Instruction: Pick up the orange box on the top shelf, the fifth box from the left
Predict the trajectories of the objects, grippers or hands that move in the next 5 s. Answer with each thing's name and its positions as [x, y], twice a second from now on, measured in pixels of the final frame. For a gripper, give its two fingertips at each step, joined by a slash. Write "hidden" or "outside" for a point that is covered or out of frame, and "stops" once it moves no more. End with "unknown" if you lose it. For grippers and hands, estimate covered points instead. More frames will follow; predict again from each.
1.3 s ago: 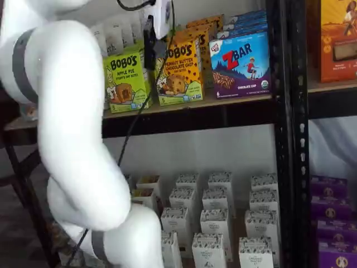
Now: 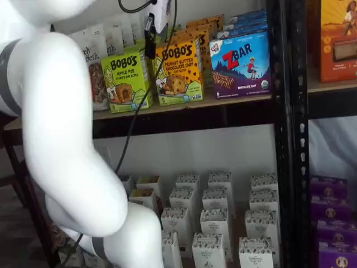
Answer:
gripper: [151, 56]/[162, 37] [162, 51]/[172, 31] [171, 51]/[180, 32] [175, 54]/[183, 38] [176, 57]/[184, 44] [177, 58]/[184, 45] [179, 60]/[186, 49] [178, 61]/[186, 49] stops

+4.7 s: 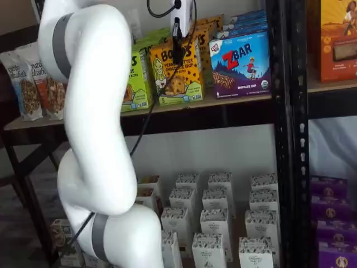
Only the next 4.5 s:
orange Bobo's peanut butter chocolate chip box: [178, 71] [178, 71] [178, 71] [178, 71] [178, 71] [177, 71] [176, 71] [175, 82] [174, 93] [172, 104]
gripper: [179, 61]/[184, 52] [180, 62]/[185, 52] [181, 62]/[186, 52] [181, 62]/[186, 52] [181, 62]/[185, 55] [181, 62]/[184, 56] [179, 60]/[183, 53] [174, 60]/[177, 54] [172, 72]/[177, 66] [174, 91]/[178, 84]

